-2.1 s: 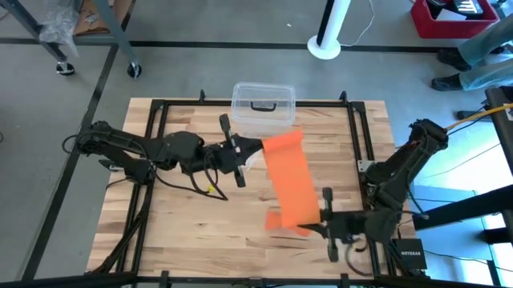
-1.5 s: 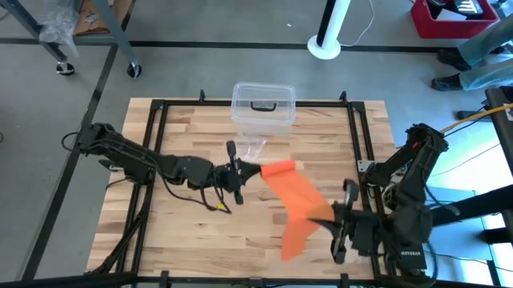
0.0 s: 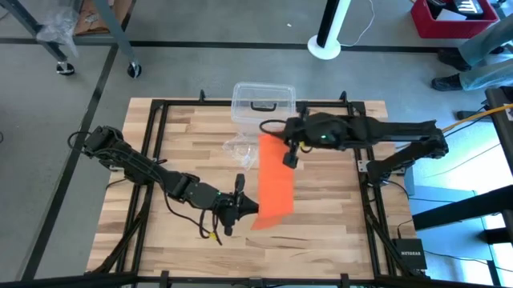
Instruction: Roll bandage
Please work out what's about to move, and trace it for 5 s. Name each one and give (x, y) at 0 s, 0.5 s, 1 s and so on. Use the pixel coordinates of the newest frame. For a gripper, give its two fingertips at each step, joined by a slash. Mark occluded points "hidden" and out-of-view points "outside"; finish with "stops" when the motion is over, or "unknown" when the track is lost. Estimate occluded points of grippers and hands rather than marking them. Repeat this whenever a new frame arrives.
orange bandage: (276, 181) (275, 183) (274, 185) (276, 187) (270, 212) (272, 206) (274, 201) (275, 200) (277, 196) (278, 191) (278, 190)
robot's left gripper: (262, 211)/(262, 211) (262, 211)/(262, 211) (263, 206)/(263, 206) (263, 205)/(263, 205) (263, 202)/(263, 202) (265, 195)/(265, 196) (266, 196)/(266, 196) (267, 195)/(267, 196) (266, 195)/(266, 196) (266, 196)/(266, 196) (264, 209)/(264, 210)
robot's right gripper: (271, 133)/(271, 133) (270, 156)/(272, 149) (268, 156)/(274, 148) (277, 167)/(284, 161) (296, 178)/(301, 166) (319, 230)/(317, 213) (298, 228)/(300, 212) (279, 220)/(282, 204) (279, 222)/(279, 220) (287, 210)/(287, 209) (297, 143)/(297, 142)

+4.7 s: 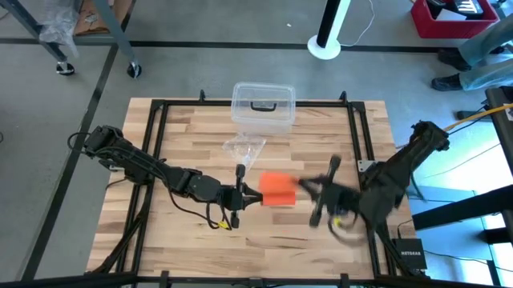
robot's left gripper: (265, 199)/(265, 200) (263, 216)/(263, 217) (265, 210)/(265, 211) (265, 199)/(265, 199) (262, 192)/(262, 192) (261, 193)/(261, 193) (259, 195)/(259, 196) (250, 197)/(249, 197) (254, 189)/(254, 190) stops
robot's right gripper: (291, 177)/(291, 176) (293, 145)/(293, 144) (297, 169)/(301, 155) (305, 188)/(309, 171) (295, 205)/(299, 190) (281, 206)/(284, 192) (274, 206)/(274, 205) (269, 210)/(269, 210) (270, 213)/(271, 205) (276, 211)/(278, 199) (276, 201)/(278, 193)

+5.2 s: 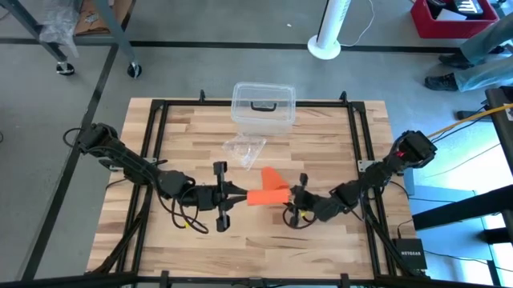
orange bandage: (271, 189) (271, 189) (267, 190) (262, 191) (265, 191) (270, 191) (274, 195) (275, 198) (274, 192) (273, 177) (269, 169)
robot's left gripper: (253, 195)/(253, 196) (251, 191)/(251, 191) (251, 174)/(251, 175) (234, 176)/(234, 176) (251, 158)/(251, 159) (255, 166)/(255, 166) (255, 164)/(255, 165) (256, 168)/(256, 168) (258, 180)/(258, 180) (257, 191)/(257, 191) (257, 192)/(257, 192)
robot's right gripper: (274, 197)/(276, 192) (274, 206)/(274, 205) (275, 227)/(275, 227) (272, 225)/(272, 225) (272, 229)/(272, 229) (271, 232)/(271, 232) (273, 230)/(273, 230) (275, 224)/(275, 224) (270, 192)/(270, 192) (270, 157)/(270, 156) (260, 132)/(261, 132)

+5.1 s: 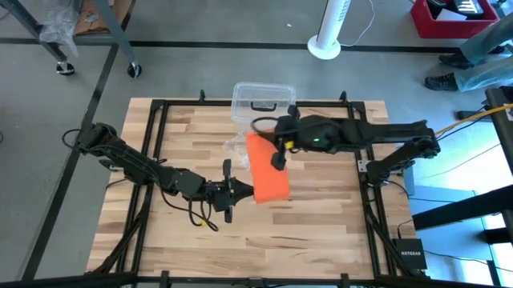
orange bandage: (268, 168) (270, 173) (270, 176) (269, 170) (269, 172) (269, 177) (268, 179) (269, 177) (271, 182) (272, 186) (272, 188)
robot's left gripper: (257, 192)/(257, 192) (258, 187)/(258, 188) (258, 180)/(258, 180) stops
robot's right gripper: (259, 134)/(260, 133) (259, 152)/(262, 144) (262, 169)/(266, 159) (264, 159)/(268, 149) (268, 176)/(272, 167) (273, 162)/(276, 151) (286, 176)/(289, 166) (269, 167)/(273, 156) (296, 185)/(298, 172) (289, 202)/(290, 190) (277, 200)/(279, 189)

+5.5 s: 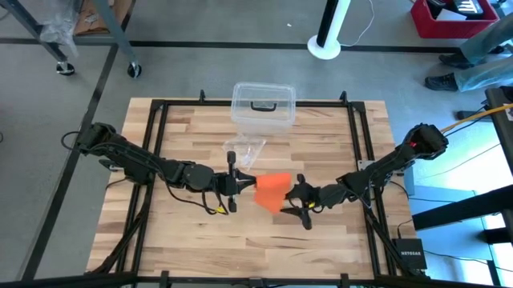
orange bandage: (273, 190) (272, 182) (272, 185) (272, 184) (273, 189) (272, 187) (272, 176) (273, 179) (273, 183) (270, 190) (268, 191)
robot's left gripper: (259, 179)/(259, 180) (259, 179)/(259, 180) (259, 179)/(259, 180) (259, 179)/(259, 180) (259, 179)/(259, 180) (259, 184)/(259, 184) (259, 192)/(259, 193) (254, 198)/(254, 198) (254, 196)/(254, 196) (254, 196)/(254, 196) (254, 191)/(254, 192)
robot's right gripper: (279, 210)/(279, 199) (283, 210)/(283, 199) (278, 206)/(278, 195) (272, 206)/(272, 195) (274, 211)/(274, 210) (272, 205)/(272, 204) (283, 136)/(283, 135) (282, 143)/(282, 142) (279, 160)/(281, 155) (288, 175)/(293, 165) (297, 187)/(299, 174)

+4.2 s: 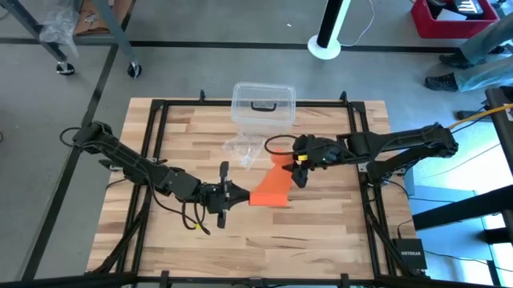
orange bandage: (273, 184) (269, 194) (268, 188) (269, 181) (269, 184) (269, 186) (269, 186) (270, 186) (270, 188) stops
robot's left gripper: (254, 196)/(254, 196) (254, 196)/(254, 196) (253, 185)/(253, 186) (254, 173)/(254, 173) (252, 183)/(252, 183) (253, 182)/(253, 182) (253, 182)/(253, 182) (253, 182)/(253, 183) (250, 179)/(250, 179) (252, 162)/(252, 163) (252, 161)/(252, 161)
robot's right gripper: (283, 168)/(287, 159) (290, 181)/(294, 171) (291, 191)/(294, 177) (289, 223)/(289, 209) (291, 202)/(292, 187) (282, 196)/(282, 185) (268, 199)/(268, 188) (269, 198)/(269, 196) (271, 213)/(271, 212) (270, 228)/(270, 227) (270, 240)/(270, 239)

